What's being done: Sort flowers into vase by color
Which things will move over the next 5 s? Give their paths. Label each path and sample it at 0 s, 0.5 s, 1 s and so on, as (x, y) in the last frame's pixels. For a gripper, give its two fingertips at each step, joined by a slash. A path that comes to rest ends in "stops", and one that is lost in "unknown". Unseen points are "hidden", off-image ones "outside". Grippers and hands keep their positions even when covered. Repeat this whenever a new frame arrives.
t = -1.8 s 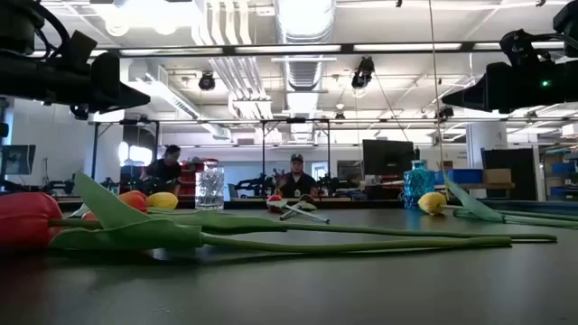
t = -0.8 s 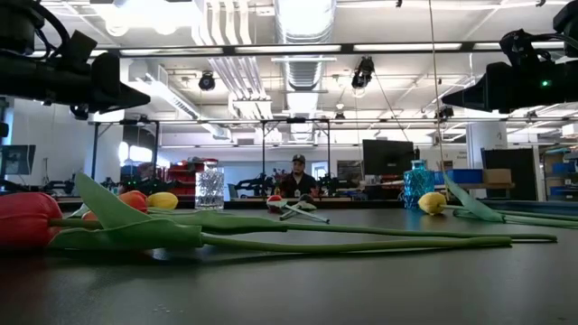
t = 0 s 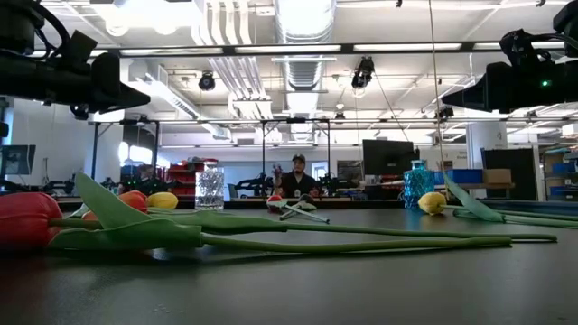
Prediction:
dark purple tulip: (492, 209) (492, 209) (492, 209) (492, 209) (492, 209) (492, 209) (492, 209) (492, 209) (491, 208) (478, 195) (449, 149)
right gripper: (442, 100)/(443, 98) (443, 85)/(444, 84) (444, 70)/(445, 69) (444, 82)/(444, 81) (442, 119)/(440, 116) (443, 164)/(435, 159) (449, 184)/(436, 179) (456, 205)/(437, 200) (449, 207)/(437, 204) (435, 190)/(430, 188) (412, 128)/(410, 127)

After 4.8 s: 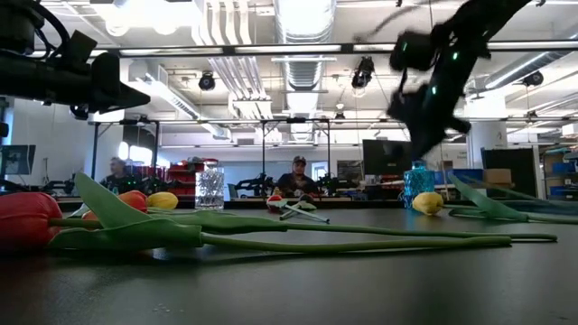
dark purple tulip: (461, 175) (431, 109) (407, 58) (403, 71) (402, 80) (407, 91) (414, 103) (417, 110) (417, 114) (419, 118) (421, 122)
right gripper: (416, 160)/(413, 158) (406, 80)/(405, 80) (397, 19)/(398, 20) (391, 30)/(393, 32) (388, 41)/(390, 42) (391, 56)/(393, 57) (397, 73)/(400, 74) (400, 82)/(404, 83) (400, 86)/(404, 86) (403, 91)/(407, 92) (405, 97)/(409, 97)

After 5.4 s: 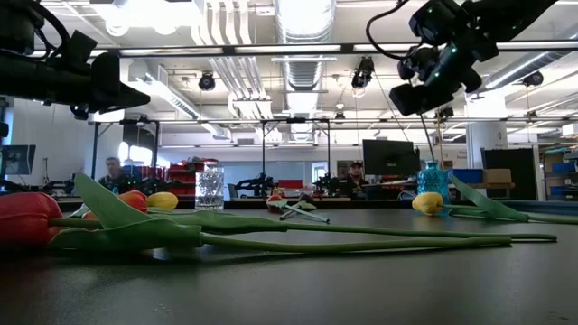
left gripper: (150, 99)/(148, 97) (150, 99)/(148, 97) (150, 99)/(148, 97) (150, 99)/(148, 97) (150, 99)/(148, 97) (150, 99)/(148, 97) (151, 100)/(149, 99) (152, 125)/(152, 127) (140, 170)/(147, 169) (139, 188)/(149, 186) (140, 201)/(153, 197)
right gripper: (406, 101)/(411, 101) (404, 106)/(413, 100) (421, 108)/(404, 88) (422, 114)/(410, 90) (405, 130)/(409, 119) (380, 154)/(388, 147) (370, 151)/(374, 146) (356, 123)/(358, 120) stops

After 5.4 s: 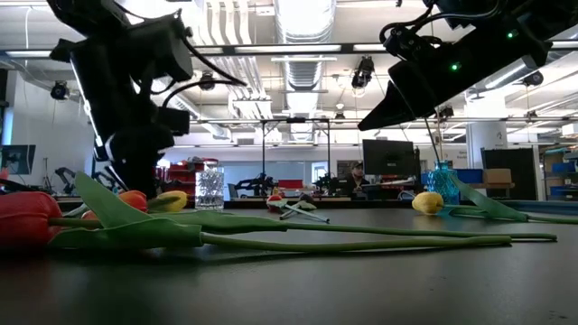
yellow tulip: (130, 204) (136, 205) (167, 162) (179, 92) (194, 52) (209, 53) (216, 74) (222, 94) (218, 116) (220, 126) (227, 129)
left gripper: (142, 210)/(155, 206) (154, 210)/(159, 209) (191, 152)/(195, 150) (197, 53)/(200, 52) (205, 2)/(207, 2) (214, 10)/(214, 12) (219, 33)/(219, 35) (227, 54)/(227, 56) (224, 79)/(224, 80) (219, 91)/(220, 93) (211, 98)/(211, 98)

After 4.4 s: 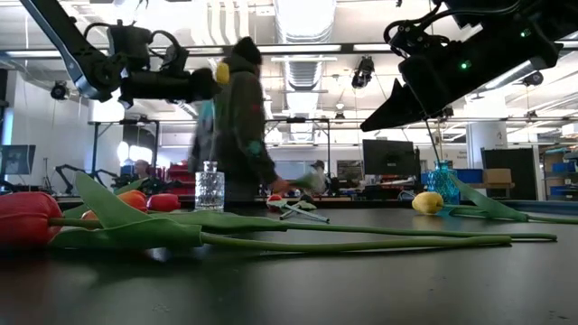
yellow tulip: (218, 125) (225, 128) (233, 132) stops
left gripper: (221, 89)/(222, 91) (213, 96)/(213, 96) (206, 102)/(205, 102) (187, 85)/(187, 88) (190, 90)/(190, 92) (193, 94)/(193, 96) (196, 100)/(196, 102) (197, 108)/(197, 110) stops
right gripper: (361, 129)/(362, 125) (361, 129)/(362, 125) (361, 129)/(362, 125) (348, 108)/(349, 104) (330, 83)/(330, 79) (328, 83)/(329, 80) (327, 90)/(328, 87) (312, 123)/(311, 119) (279, 161)/(270, 107) (276, 171)/(268, 112) (275, 175)/(273, 114)

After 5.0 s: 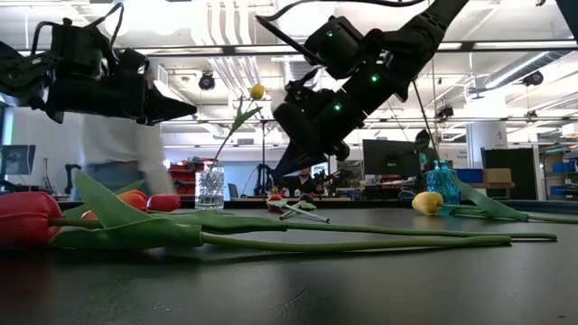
dark tulip with green leaves: (300, 206) (300, 206) (300, 206) (300, 206) (300, 206) (296, 207) (318, 199) (356, 139) (394, 79) (432, 20) (433, 35)
red tulip: (289, 208) (289, 208) (289, 208) (289, 208) (289, 208) (289, 208) (299, 207) stops
right gripper: (275, 175)/(274, 114) (276, 171)/(271, 113) (281, 164)/(274, 107) (291, 179)/(276, 149) (302, 194)/(279, 190) (297, 211)/(288, 209) (300, 200)/(295, 198) (341, 134)/(337, 132) (382, 68)/(379, 66) (424, 3)/(421, 0) (423, 22)/(422, 19)

